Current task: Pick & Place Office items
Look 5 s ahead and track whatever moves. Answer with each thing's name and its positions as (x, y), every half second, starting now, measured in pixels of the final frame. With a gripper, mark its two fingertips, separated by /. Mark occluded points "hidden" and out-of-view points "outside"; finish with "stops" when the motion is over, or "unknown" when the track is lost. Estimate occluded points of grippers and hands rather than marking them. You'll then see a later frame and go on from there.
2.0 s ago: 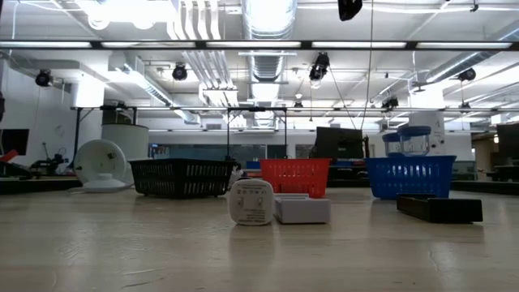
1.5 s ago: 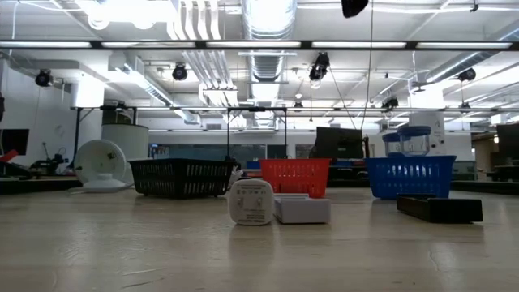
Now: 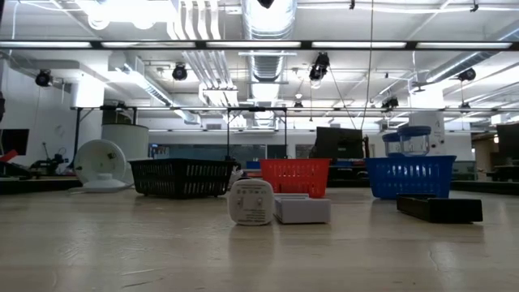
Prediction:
hourglass with blue caps: hidden hidden hidden hidden hidden hidden hidden hidden hidden (441, 7) (433, 37)
robot's left gripper: outside outside outside outside outside outside (120, 9)/(120, 9) (123, 64)/(122, 63) (127, 74)/(126, 73) stops
robot's right gripper: outside outside outside outside outside outside outside outside outside outside (427, 1)/(415, 17)

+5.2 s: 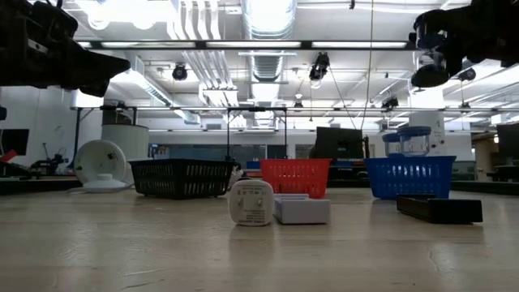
hourglass with blue caps: (431, 49) (423, 51) (420, 63) (423, 91) (421, 107) (418, 119) (413, 129) (412, 143) (412, 149) (412, 153) (412, 155)
robot's right gripper: (422, 20)/(410, 34) (417, 16)/(409, 29) (405, 39)/(403, 49) (405, 68)/(404, 77) (402, 87)/(401, 95) (394, 94)/(395, 101) (388, 101)/(391, 108) (388, 121)/(394, 126) (389, 135)/(395, 138) stops

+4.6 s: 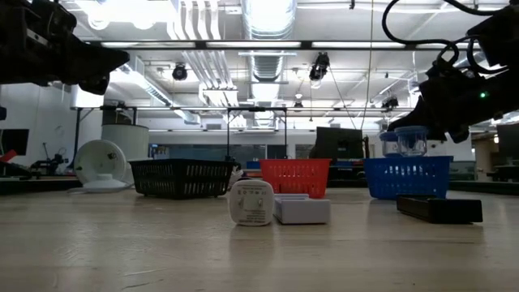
hourglass with blue caps: (412, 153) (412, 155) (417, 166) (418, 169) (421, 171) (422, 172) (424, 177) stops
hourglass with blue caps: (412, 161) (414, 161) (413, 161) (411, 161) (406, 161) (404, 161) (396, 163) stops
robot's right gripper: (388, 134)/(394, 137) (387, 134)/(395, 141) (392, 143)/(403, 148) (391, 145)/(402, 149) (392, 140)/(404, 143) (389, 145)/(401, 148) (389, 153)/(401, 156) (386, 144)/(400, 149) (385, 133)/(400, 140) (386, 113)/(399, 120) outside

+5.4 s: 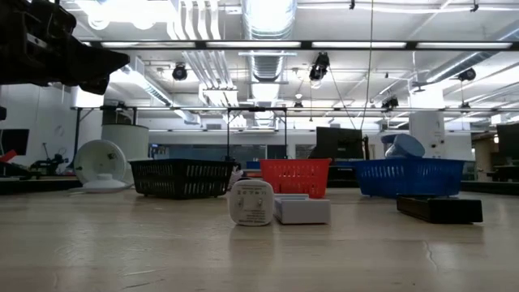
robot's left gripper: (127, 66)/(127, 66) (127, 66)/(127, 66) (127, 67)/(127, 67) (127, 70)/(127, 70) (127, 72)/(127, 72) (127, 38)/(127, 38) (150, 13)/(150, 13) outside (270, 5)/outside (298, 105)/(300, 87) (300, 160)/(308, 150)
robot's right gripper: outside outside (426, 28)/(424, 30) (423, 41)/(421, 43) (423, 44)/(421, 45) (423, 41)/(421, 42) (423, 35)/(421, 36) (423, 38)/(421, 40) stops

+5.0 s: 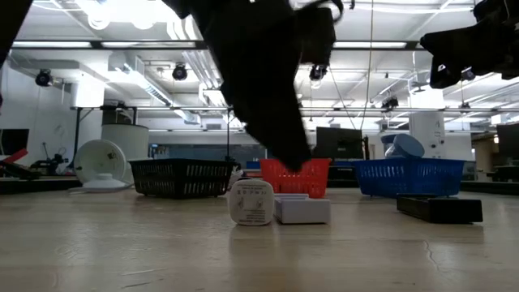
small white box: (302, 209) (302, 209) (302, 209) (301, 208) (305, 175) hidden hidden hidden hidden (107, 17) (108, 20)
robot's left gripper: (300, 160)/(308, 150) (301, 185)/(314, 179) (292, 205)/(308, 216) (292, 208)/(305, 221) (297, 188)/(305, 193) (304, 60)/(305, 29) outside outside outside (133, 25)/(103, 4) (132, 35)/(103, 18)
robot's right gripper: (423, 40)/(421, 42) (423, 45)/(421, 46) (422, 46)/(421, 48) (422, 46)/(421, 48) (422, 47)/(421, 48) (422, 48)/(421, 49) (422, 50)/(421, 51) (422, 51)/(421, 52) (421, 56)/(419, 57) (421, 57)/(419, 58) (421, 62)/(419, 64)

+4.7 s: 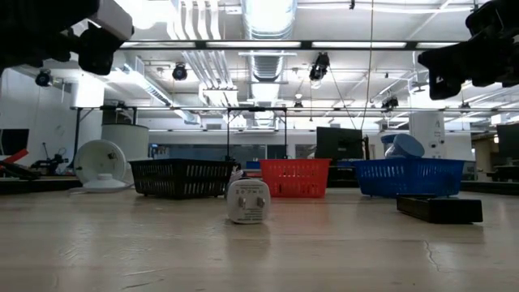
small white box: (107, 17) (109, 22) (111, 22) hidden hidden hidden hidden (176, 130) (178, 152) (178, 173) (179, 175)
robot's left gripper: (132, 33)/(103, 13) (132, 40)/(105, 23) (135, 40)/(110, 20) outside outside outside (186, 52)/(198, 48) (172, 130)/(188, 130) (176, 152)/(194, 149) (173, 167)/(192, 163) (175, 168)/(193, 166)

